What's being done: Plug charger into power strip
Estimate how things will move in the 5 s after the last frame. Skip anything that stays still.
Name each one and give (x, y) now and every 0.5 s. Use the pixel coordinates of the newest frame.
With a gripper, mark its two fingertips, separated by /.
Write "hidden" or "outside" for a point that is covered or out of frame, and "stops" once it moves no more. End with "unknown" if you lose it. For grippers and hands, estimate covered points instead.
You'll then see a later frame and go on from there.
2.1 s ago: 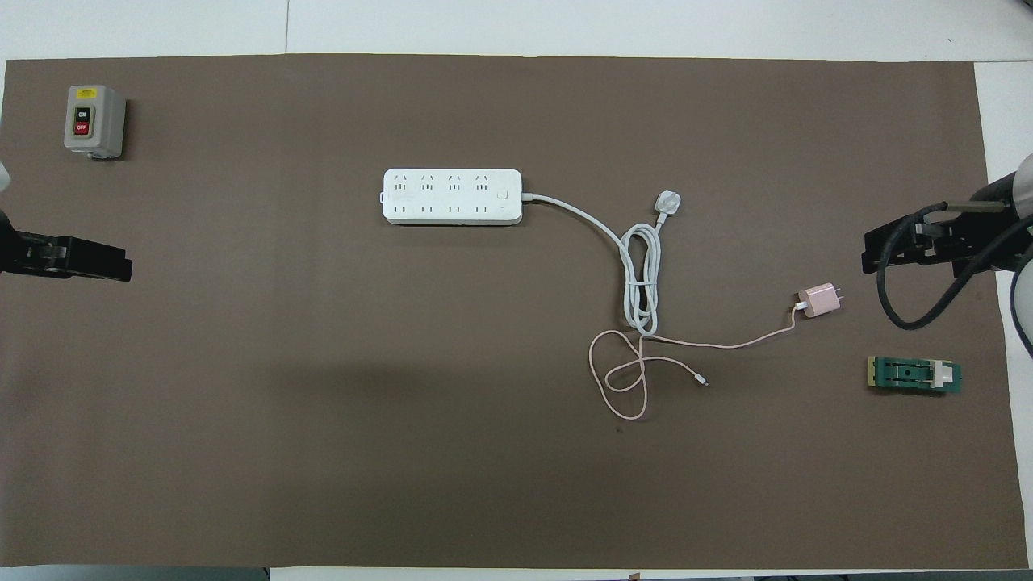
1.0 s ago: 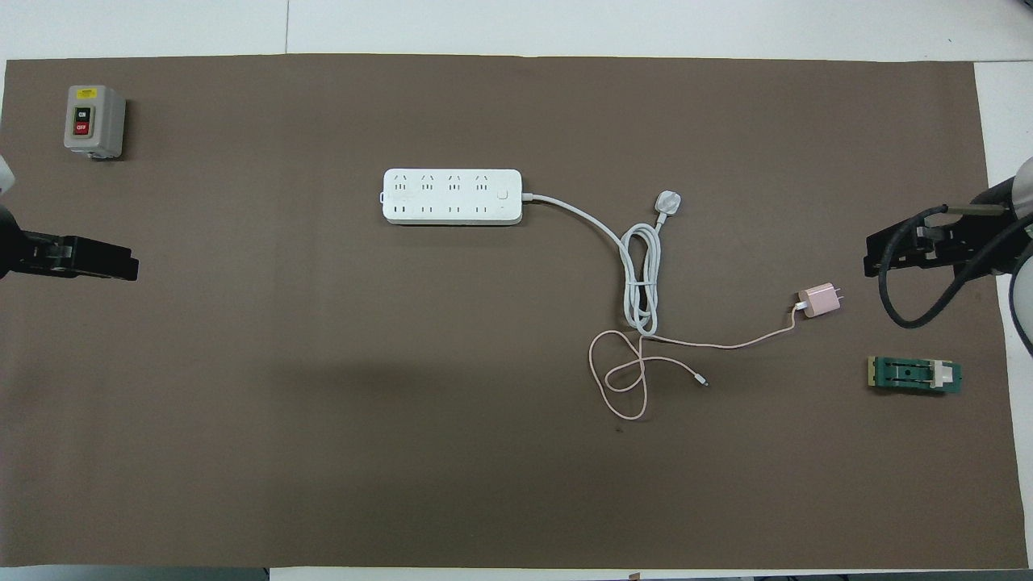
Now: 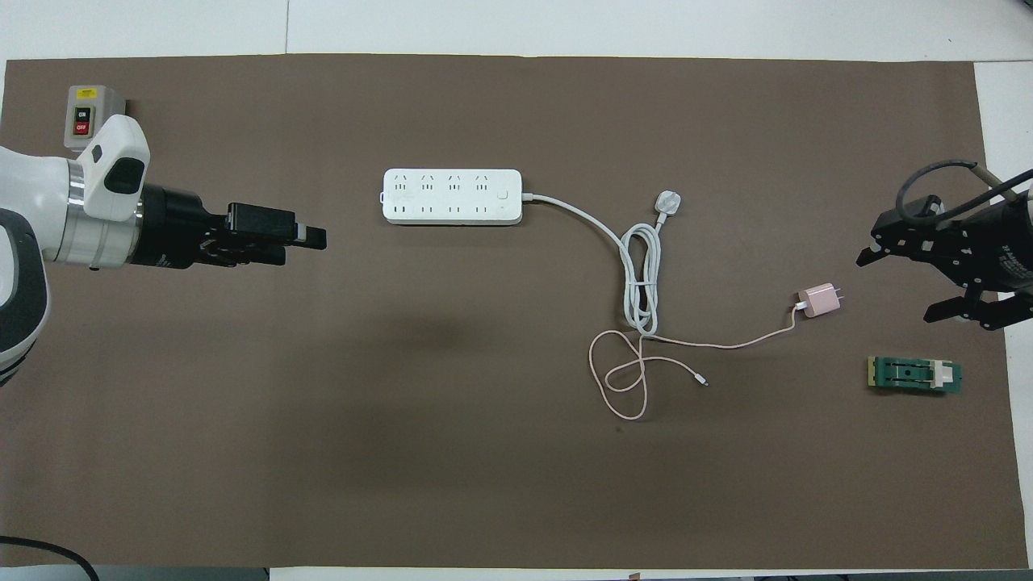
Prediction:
pink charger with cable: (820, 300) (820, 300) (820, 300) (820, 300) (820, 300) (820, 300) (820, 300) (820, 304) (809, 296) (768, 262) (703, 242)
robot's left gripper: (322, 238)/(285, 254) (361, 213)/(348, 238) (394, 226)/(394, 243) (402, 230)/(414, 249) (424, 233)/(438, 253) (437, 232)/(449, 253) (436, 230)/(447, 251) stops
robot's right gripper: (925, 312)/(862, 260) (895, 311)/(856, 250) (874, 309)/(849, 247) (846, 313)/(819, 257) (838, 323)/(811, 271) (842, 328)/(816, 277) (839, 332)/(814, 281) (831, 326)/(813, 291) (818, 314)/(804, 288) (774, 278)/(762, 246) (707, 261)/(699, 227)

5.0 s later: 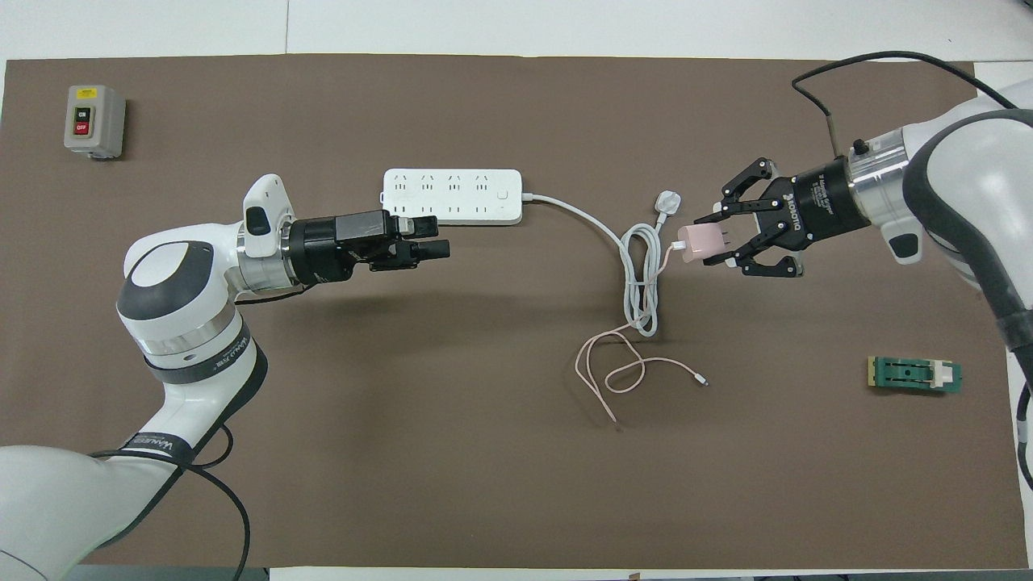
pink charger with cable: (702, 242) (635, 232) (583, 219) (546, 219) (526, 233) (521, 237) (505, 242) stops
robot's left gripper: (435, 224)/(446, 245) (451, 225)/(459, 246) (472, 227)/(475, 247) (479, 224)/(480, 244) (481, 224)/(481, 244) (490, 227)/(487, 245) (499, 230)/(493, 247) (497, 231)/(491, 247) (496, 231)/(490, 246) (503, 235)/(500, 242) (503, 236)/(501, 241)
robot's right gripper: (706, 260)/(698, 227) (631, 254)/(624, 220) (584, 231)/(582, 195) (544, 239)/(543, 204) (528, 252)/(528, 217) (525, 255)/(524, 221) (503, 261)/(502, 226) stops

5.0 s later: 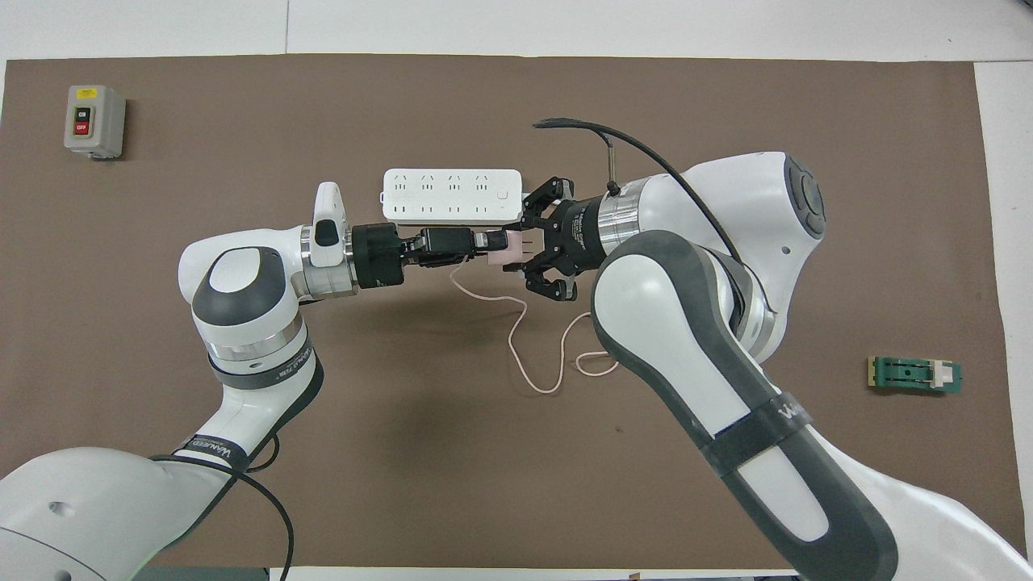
pink charger with cable: (505, 247) (498, 243) (484, 233) (449, 211) (420, 191) (366, 197) (280, 240) (212, 251) (182, 249) (164, 247) (156, 252)
robot's left gripper: (503, 236)/(501, 241) (498, 233)/(496, 237) (490, 228)/(487, 232) (442, 194)/(441, 200) (417, 175)/(413, 185) (368, 184)/(358, 193) (287, 231)/(271, 237) (205, 238)/(183, 240) (194, 240)/(172, 242) (171, 235)/(148, 238) (166, 242)/(143, 247)
robot's right gripper: (509, 265)/(508, 231) (514, 268)/(513, 218) (525, 272)/(524, 203) (558, 263)/(553, 192) (602, 270)/(575, 205) (692, 275)/(642, 226) (809, 266)/(742, 244) (840, 267)/(765, 254) (891, 265)/(812, 255) (919, 271)/(837, 261) (914, 291)/(832, 280)

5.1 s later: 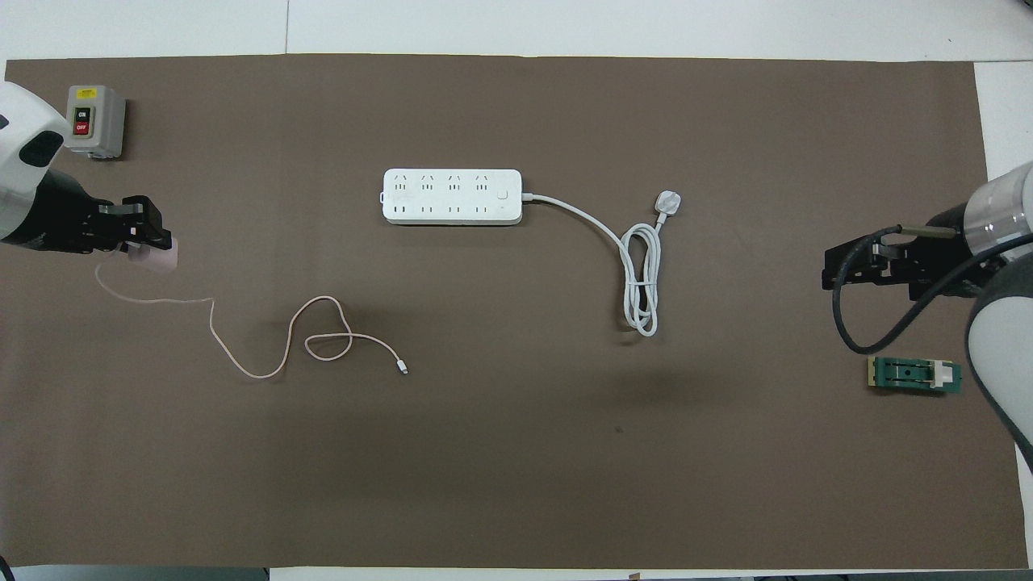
pink charger with cable: (155, 253) (150, 249) (150, 245) (206, 226) (272, 204) (327, 191) (364, 191) (381, 201) (387, 209) (392, 208) (394, 200)
robot's left gripper: (164, 241)/(140, 246) (159, 234)/(134, 243) (153, 230)/(133, 248) (195, 226)/(183, 248) (270, 191)/(262, 213) (318, 183)/(315, 204) (358, 178)/(357, 199) (370, 193)/(371, 213) (379, 205)/(380, 225) (380, 202)/(380, 221) (382, 192)/(383, 211)
robot's right gripper: (910, 290)/(829, 280) (906, 284)/(825, 267) (930, 295)/(845, 276) (942, 292)/(858, 276) (961, 293)/(876, 278) (975, 298)/(888, 289) (982, 284)/(896, 276) stops

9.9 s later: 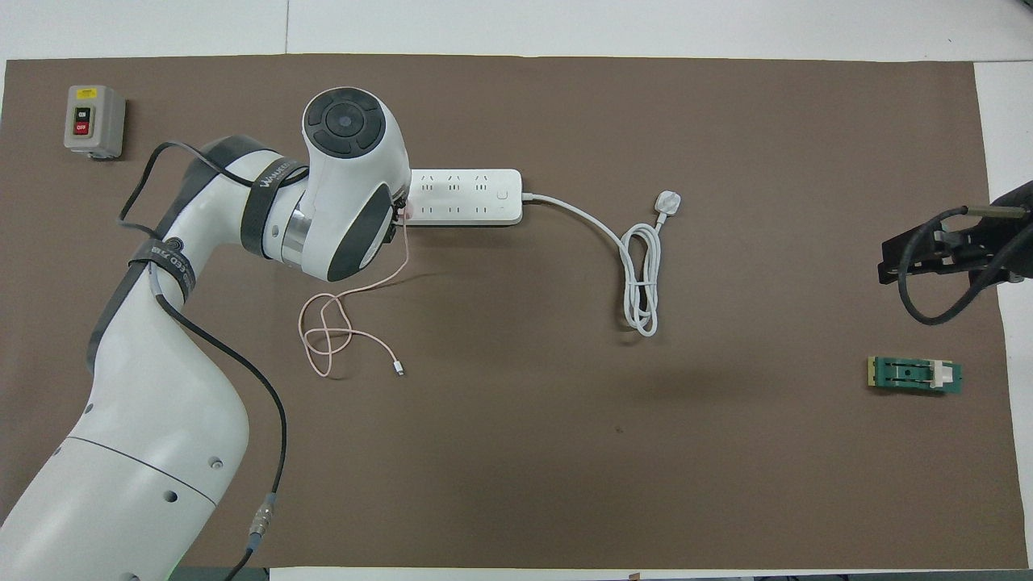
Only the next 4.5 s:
robot's left gripper: (392, 198)/(390, 217) (390, 199)/(388, 227) (373, 163)/(367, 222) (304, 147)/(285, 213) (165, 164)/(106, 224) (41, 240)/outside (85, 291)/outside (110, 290)/(17, 302) (119, 297)/(30, 296) (130, 302)/(41, 299)

